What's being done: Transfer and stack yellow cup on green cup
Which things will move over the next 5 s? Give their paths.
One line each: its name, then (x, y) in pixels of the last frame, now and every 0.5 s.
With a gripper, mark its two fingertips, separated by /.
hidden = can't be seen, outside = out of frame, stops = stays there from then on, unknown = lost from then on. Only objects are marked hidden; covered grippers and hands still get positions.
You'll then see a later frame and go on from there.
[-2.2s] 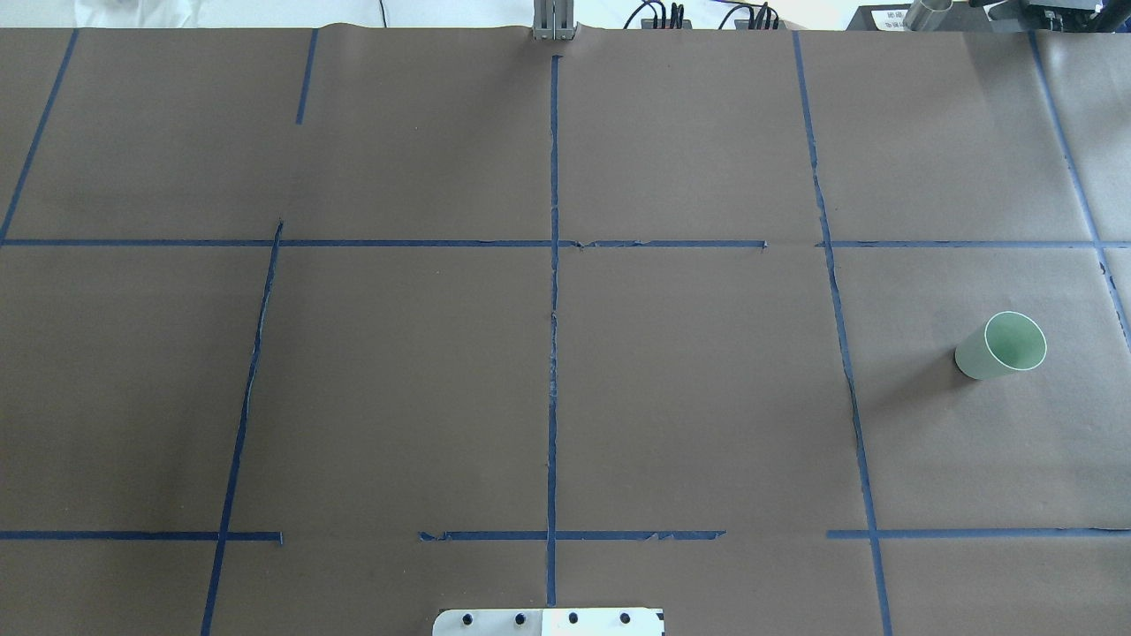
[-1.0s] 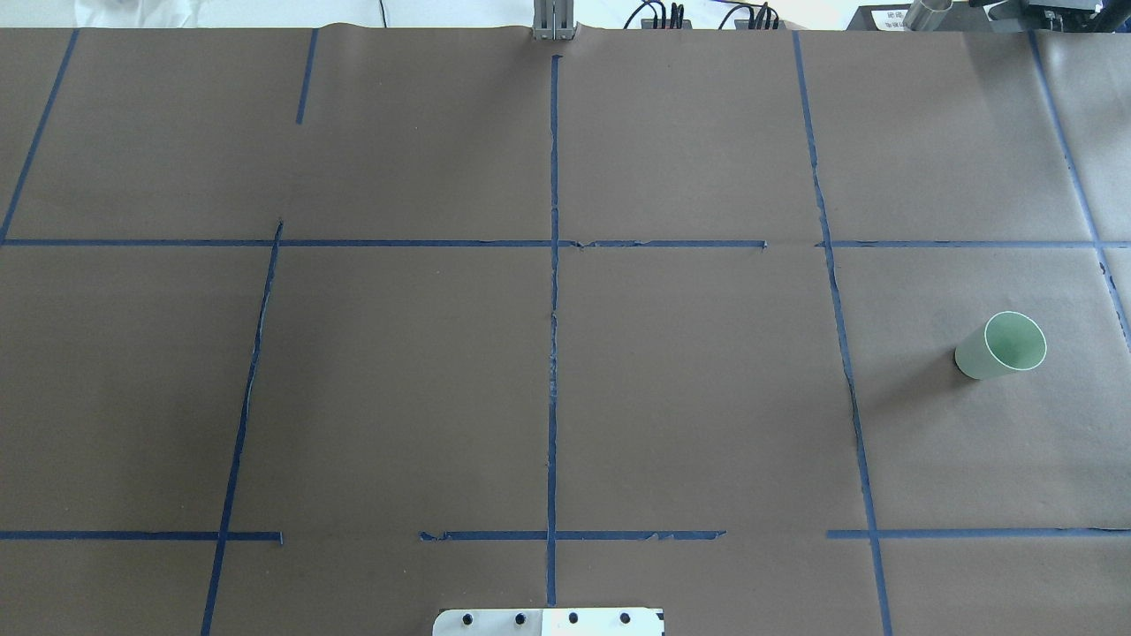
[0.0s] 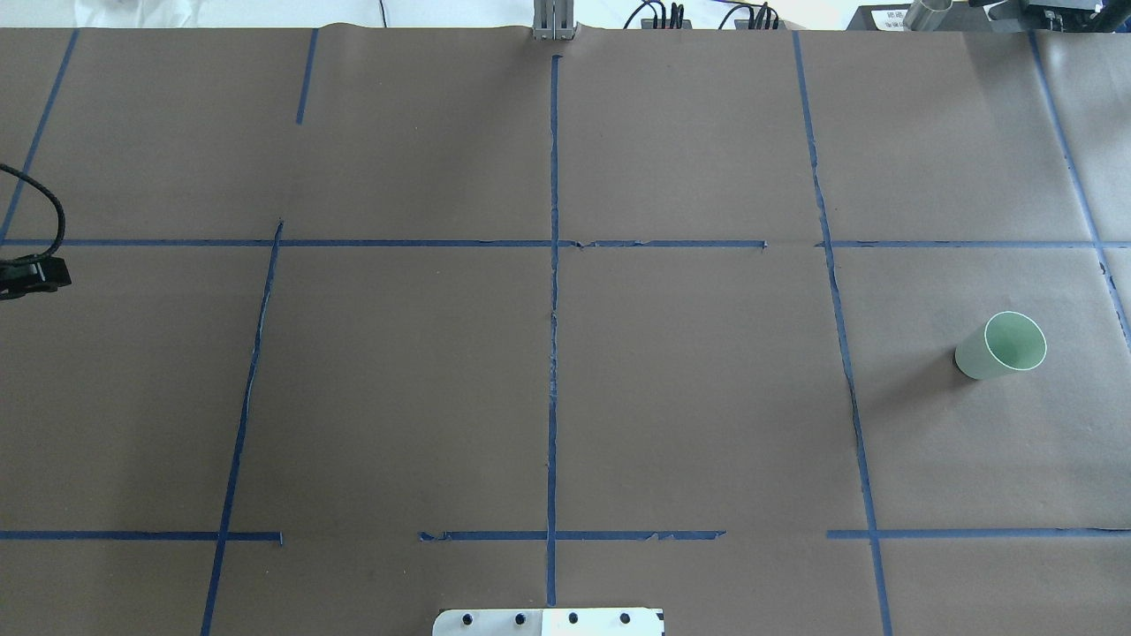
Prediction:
robot's left gripper: outside/(47, 280) outside outside outside outside outside outside outside outside outside outside

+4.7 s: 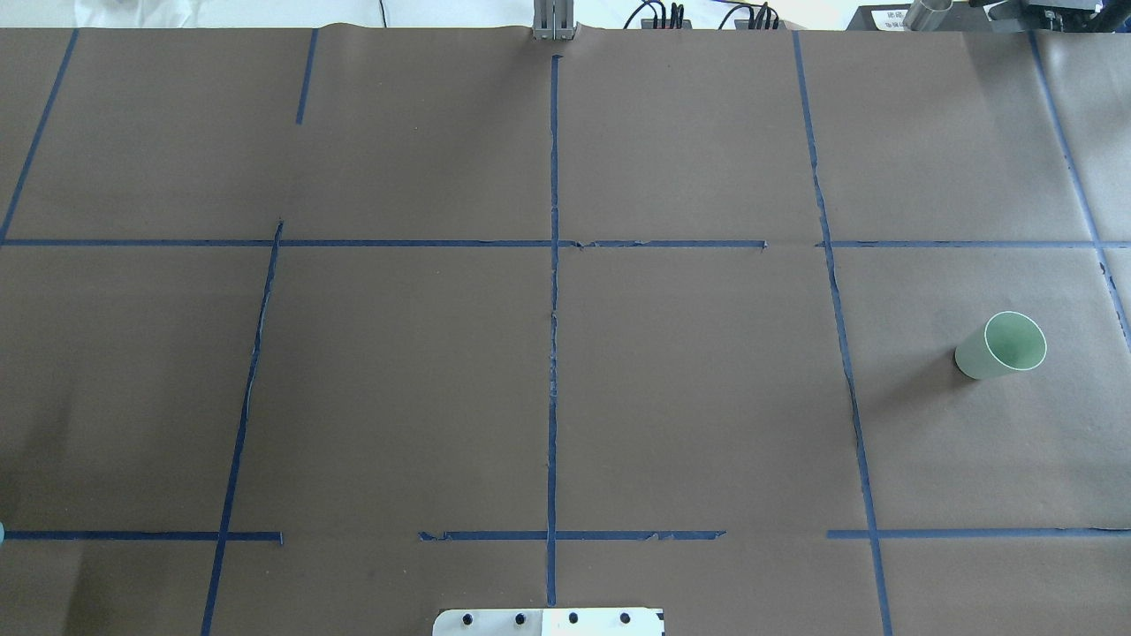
yellow cup: hidden hidden hidden hidden (42, 74) (210, 26) (363, 31) (442, 75) (520, 119) (552, 147) (561, 165)
robot's left gripper: outside outside outside outside (24, 78)/(78, 70) (207, 4)/(258, 2) (364, 22)/(415, 25) (460, 70)/(514, 76) (513, 116)/(566, 122) (530, 145)/(582, 152) (537, 159)/(588, 166)
robot's right gripper: outside outside outside outside outside outside outside (1105, 215)/outside (958, 164)/(1024, 173) (810, 126)/(885, 139) (662, 85)/(743, 105)

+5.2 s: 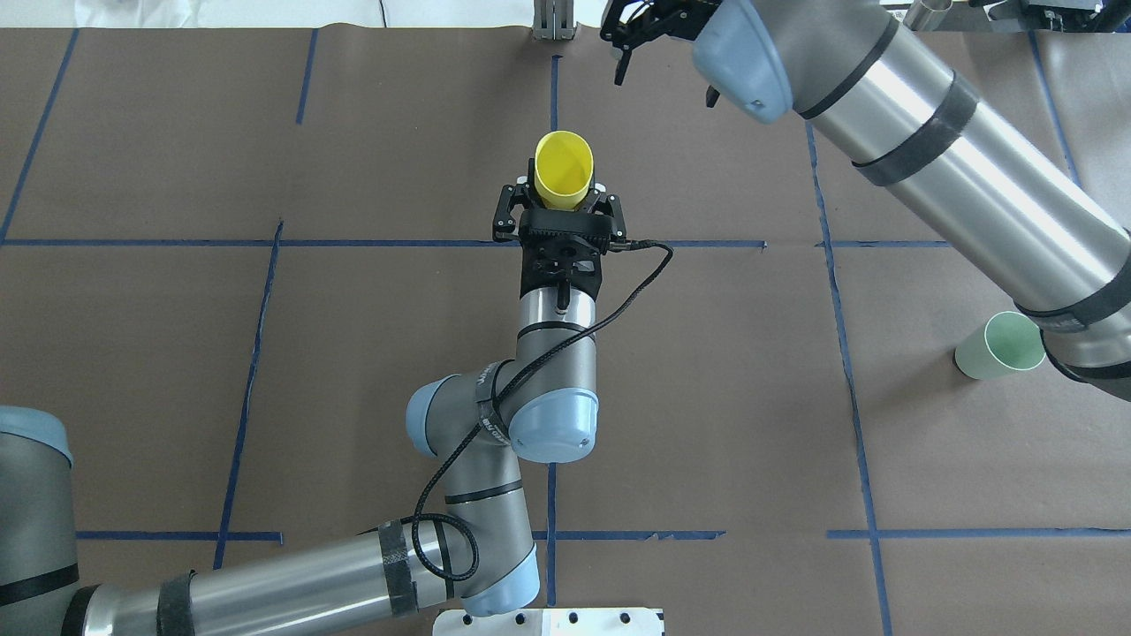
yellow cup: (564, 171) (560, 180) (560, 180) (560, 180) (560, 180) (560, 180) (557, 176) (552, 154) (557, 78) (610, 10) (706, 30)
robot's left gripper: (538, 164)/(589, 170) (538, 174)/(589, 176) (538, 174)/(589, 177) (538, 174)/(590, 176) (538, 174)/(589, 176) (538, 173)/(590, 175) (538, 172)/(590, 174) (531, 176)/(591, 179) (514, 183)/(587, 188) (499, 175)/(572, 180) (444, 104)/(520, 118)
robot's right gripper: (624, 81)/(707, 101) (558, 83)/(639, 101) (548, 117)/(623, 126) (564, 156)/(628, 159) (568, 173)/(620, 174) (570, 182)/(607, 183) (583, 182)/(590, 182) (586, 157)/(588, 157) (584, 62)/(585, 63) outside (734, 9)/(736, 9)

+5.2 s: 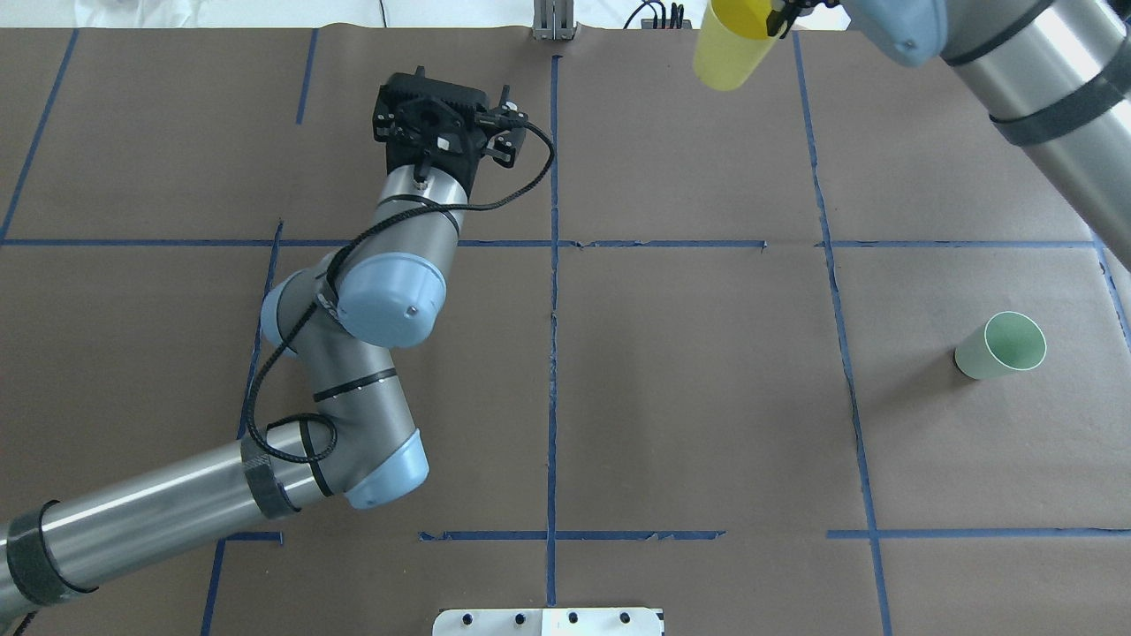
yellow cup: (739, 37) (839, 106) (911, 169) (984, 244) (1019, 287) (1031, 308) (1039, 319) (1033, 329) (1014, 341) stops
robot's left gripper: (426, 77)/(503, 94) (367, 59)/(439, 82) (301, 107)/(367, 129) (256, 168)/(318, 185) (222, 199)/(290, 212) (217, 198)/(288, 211) (219, 198)/(289, 210) (220, 199)/(291, 210) (217, 198)/(288, 211) (138, 162)/(207, 186) outside/(3, 181)
robot's right gripper: (771, 31)/(773, 31) (871, 102)/(872, 102) (947, 168)/(949, 168) (1020, 241)/(1022, 241) (1053, 286)/(1055, 286) (1060, 300)/(1062, 300) (1070, 314)/(1072, 313) (1066, 319)/(1074, 317) (1053, 325)/(1104, 311) outside outside

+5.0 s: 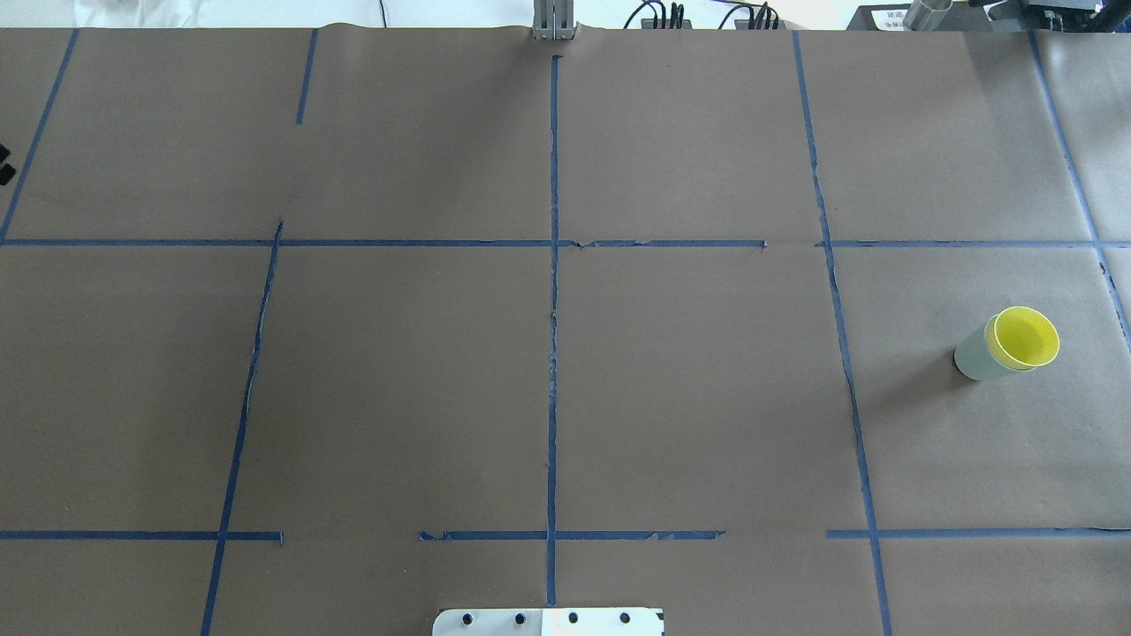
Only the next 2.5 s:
robot's left gripper: outside/(3, 181) outside outside outside stops

